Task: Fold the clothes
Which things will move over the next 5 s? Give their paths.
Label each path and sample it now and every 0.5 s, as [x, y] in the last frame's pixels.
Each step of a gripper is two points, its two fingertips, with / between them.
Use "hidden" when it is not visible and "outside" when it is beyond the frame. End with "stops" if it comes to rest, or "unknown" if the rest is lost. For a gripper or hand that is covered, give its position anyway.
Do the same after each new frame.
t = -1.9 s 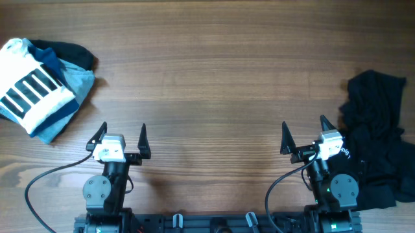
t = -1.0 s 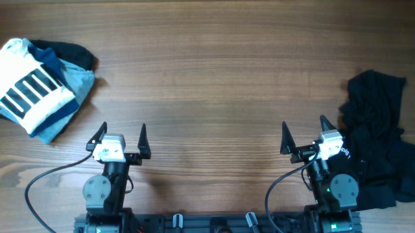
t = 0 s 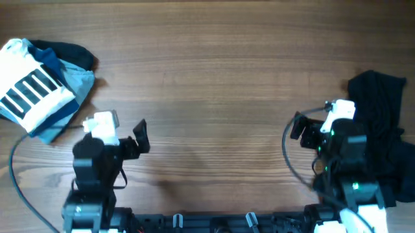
black polo shirt with white logo: [375, 146] [366, 146] [323, 121] [285, 96] [285, 96] [247, 91] [217, 88] [217, 89] [214, 97] stops
robot's left gripper: [110, 126]/[143, 123] [116, 124]/[148, 121] [114, 116]/[147, 114] [125, 109]/[151, 107] [182, 114]/[202, 112] [183, 96]/[183, 96] [149, 130]/[170, 115] [164, 136]/[164, 136] [143, 143]/[143, 143] stops
robot's right gripper: [298, 115]/[331, 122] [328, 144]/[340, 154] [270, 88]/[270, 88] [282, 102]/[306, 111] [304, 120]/[329, 138] [304, 121]/[329, 137] [304, 122]/[329, 137] [304, 127]/[326, 142] [292, 138]/[312, 156] [292, 138]/[304, 151] [297, 143]/[297, 143]

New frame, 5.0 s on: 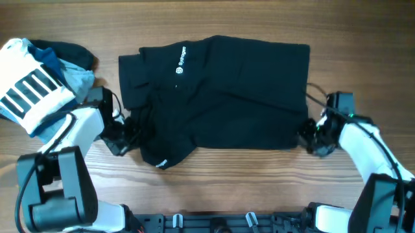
black polo shirt with white logo: [213, 98] [204, 74] [215, 80] [224, 74] [232, 68] [232, 68] [230, 73] [228, 80] [227, 84] [227, 80] [227, 71]
robot's left gripper: [143, 146]/[143, 146] [107, 66]/[107, 66] [110, 17]/[110, 17] outside [163, 119]/[163, 119] [183, 119]/[197, 113] [176, 127]/[176, 127] [150, 134]/[150, 134] [152, 113]/[152, 113] [160, 109]/[160, 109] [158, 86]/[158, 86]
robot's right gripper: [297, 143]/[297, 143] [346, 57]/[346, 57] [345, 13]/[346, 13] outside [338, 109]/[339, 110] [337, 108]/[338, 108] [336, 108]/[336, 108] [328, 134]/[328, 134] [318, 116]/[318, 116] [317, 113]/[317, 113] [314, 111]/[314, 111]

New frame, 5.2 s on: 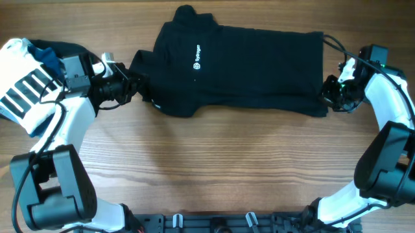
black polo shirt with white logo: [227, 67] [227, 67] [226, 67] [226, 67] [226, 67] [229, 66] [230, 65] [224, 68] [212, 74] [213, 73] [215, 73]
robot's left gripper: [148, 77]/[148, 77] [143, 70]/[148, 62] [152, 113]/[166, 97] [161, 112]/[183, 104] [155, 104]/[175, 97] [179, 77]/[180, 76] [137, 76]/[157, 64] [136, 95]/[136, 95] [114, 120]/[127, 110] [139, 98]/[156, 87] [171, 105]/[187, 97]
robot's right gripper: [319, 100]/[319, 100] [319, 81]/[324, 84] [304, 101]/[322, 112] [299, 125]/[317, 138] [296, 130]/[315, 143] [296, 130]/[315, 143] [296, 130]/[315, 143] [296, 130]/[315, 143] [300, 116]/[318, 128] [292, 93]/[305, 99] [293, 92]/[306, 99]

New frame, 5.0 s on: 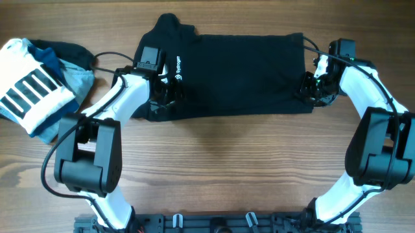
black polo shirt with white logo: [215, 73] [215, 73] [215, 73] [215, 72] [215, 72] [215, 72] [215, 73] [213, 79] [209, 99] stops
robot's left gripper: [170, 105]/[187, 97] [181, 95]/[181, 95] [179, 79]/[179, 79] [172, 73]/[178, 68] [162, 97]/[172, 90] [159, 100]/[169, 93] [153, 97]/[165, 90] [135, 120]/[150, 112] [129, 135]/[144, 128] [145, 120]/[158, 112] [144, 114]/[152, 109]
robot's right gripper: [293, 93]/[306, 99] [298, 86]/[304, 90] [300, 86]/[300, 86] [299, 88]/[303, 92] [301, 84]/[306, 88] [304, 67]/[309, 72] [294, 91]/[298, 93] [299, 108]/[303, 110] [315, 138]/[316, 138] [309, 116]/[311, 117] [308, 116]/[310, 117]

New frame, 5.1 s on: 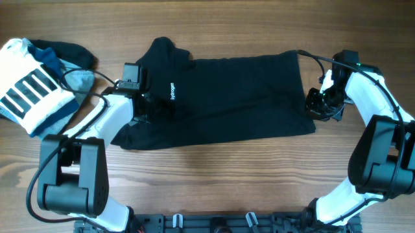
black polo shirt with white logo: [209, 99] [209, 99] [209, 99] [209, 99] [209, 99] [209, 99] [208, 108] [209, 118] stops
robot's left gripper: [147, 113]/[151, 111] [150, 90]/[164, 77] [172, 108]/[172, 108] [172, 115]/[172, 115] [175, 96]/[178, 94] [160, 119]/[166, 114] [148, 131]/[157, 126] [141, 143]/[153, 135] [134, 53]/[155, 47] [155, 63]/[161, 62] [158, 70]/[158, 70]
robot's right gripper: [308, 116]/[310, 117] [308, 116]/[310, 117] [308, 116]/[310, 117] [308, 116]/[310, 117] [308, 116]/[310, 117] [305, 115]/[307, 117] [303, 121]/[304, 121] [311, 136]/[316, 139] [303, 104]/[321, 113] [304, 103]/[320, 112] [297, 78]/[315, 85]

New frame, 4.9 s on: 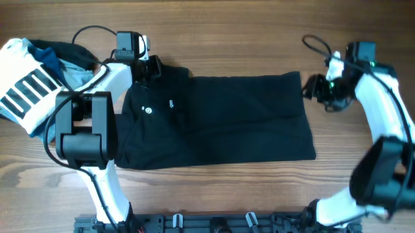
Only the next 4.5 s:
black polo shirt with white logo: [209, 120] [209, 120] [209, 120] [208, 124] [206, 134] [205, 138] [205, 139] [206, 139] [206, 139] [217, 134]
robot's left gripper: [158, 70]/[158, 70] [158, 73]/[158, 73] [158, 74]/[158, 74] [154, 69]/[154, 69] [141, 117]/[141, 117] [138, 130]/[138, 130] [132, 152]/[139, 149] [141, 151]/[146, 148] [141, 152]/[146, 149] [139, 147]/[146, 144]
robot's right gripper: [301, 93]/[318, 100] [288, 68]/[303, 72] [289, 74]/[299, 78] [295, 79]/[295, 79] [316, 108]/[317, 108] [317, 121]/[318, 121] [314, 123]/[323, 125] [308, 124]/[320, 127] [293, 138]/[313, 142] [301, 130]/[302, 130]

